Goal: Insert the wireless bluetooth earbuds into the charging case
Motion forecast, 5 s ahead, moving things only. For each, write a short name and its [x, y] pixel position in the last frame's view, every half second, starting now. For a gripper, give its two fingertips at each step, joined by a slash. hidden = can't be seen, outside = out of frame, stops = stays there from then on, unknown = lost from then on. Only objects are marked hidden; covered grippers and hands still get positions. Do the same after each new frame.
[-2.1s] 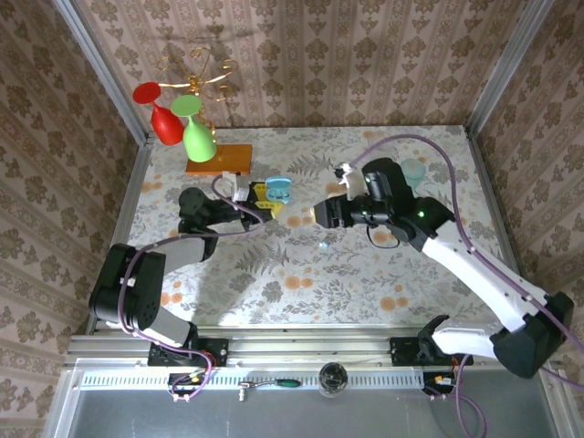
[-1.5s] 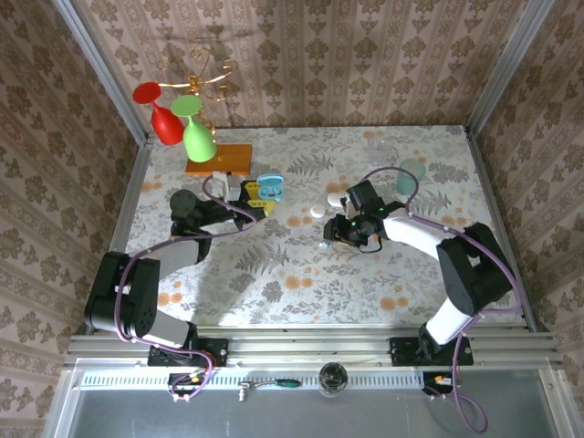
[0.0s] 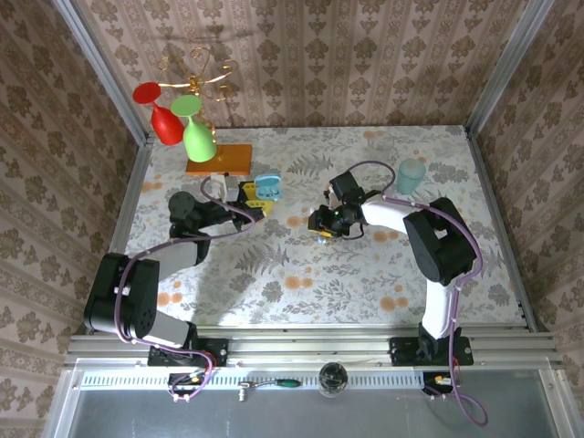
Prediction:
light blue charging case: [267, 187] [253, 181] [239, 175] [230, 172] [230, 172] [239, 172] [263, 176] [277, 182] [287, 186] stops
robot's left gripper: [269, 190]/[272, 201] [248, 183]/[252, 192] [236, 177]/[241, 186] [233, 176]/[238, 184] [232, 176]/[238, 184] [240, 176]/[246, 185] [264, 179]/[270, 188] [286, 187]/[291, 198] [291, 188]/[296, 199] stops
robot's right gripper: [310, 228]/[320, 231] [319, 231]/[331, 229] [319, 238]/[329, 233] [315, 239]/[323, 234] [319, 241]/[325, 237] [322, 239]/[326, 236] [321, 209]/[328, 209] [293, 192]/[298, 191] [283, 190]/[288, 190] stops

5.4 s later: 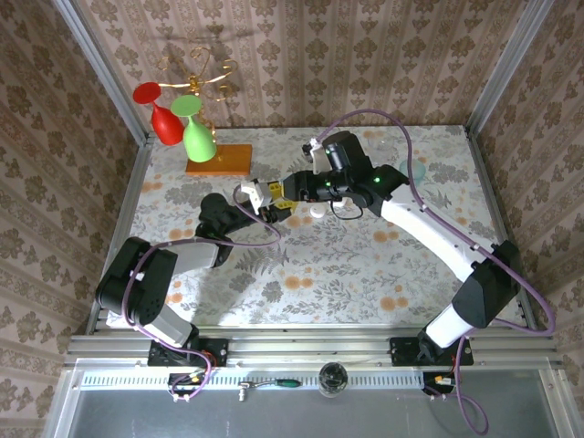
light blue charging case: [291, 186] [289, 185] [294, 192] [298, 190] [302, 189] [310, 187] [318, 190] [324, 206] [331, 223] [335, 234] [335, 234]
robot's left gripper: [292, 188]/[297, 199] [291, 187]/[296, 197] [294, 189]/[298, 199] [295, 188]/[299, 198] [302, 187]/[307, 198] [302, 183]/[307, 194] [293, 185]/[305, 210] [304, 214]/[314, 244] [303, 224]/[314, 252] [256, 195]/[281, 218] [185, 206]/[218, 213]
robot's right gripper: [284, 189]/[296, 189] [294, 177]/[307, 176] [286, 179]/[297, 178] [312, 181]/[326, 187] [300, 180]/[307, 190] [302, 183]/[304, 187] [324, 186]/[327, 190] [329, 224]/[333, 228] [335, 223]/[345, 234] [372, 196]/[400, 206] [398, 205]/[431, 208]

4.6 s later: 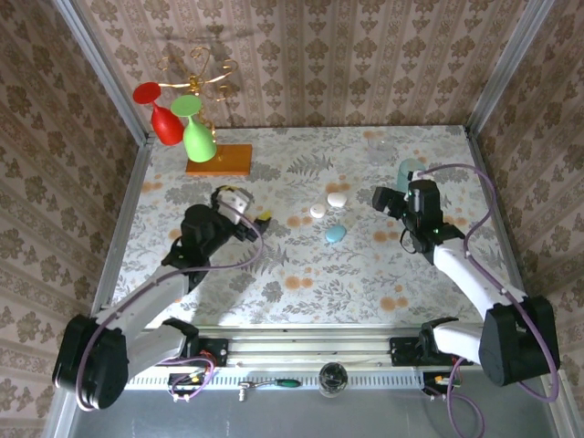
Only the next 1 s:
robot's left gripper: [239, 190]/[267, 210] [183, 209]/[216, 214] [179, 208]/[210, 209]
robot's right gripper: [382, 191]/[413, 199] [397, 203]/[429, 206] [390, 202]/[421, 203]

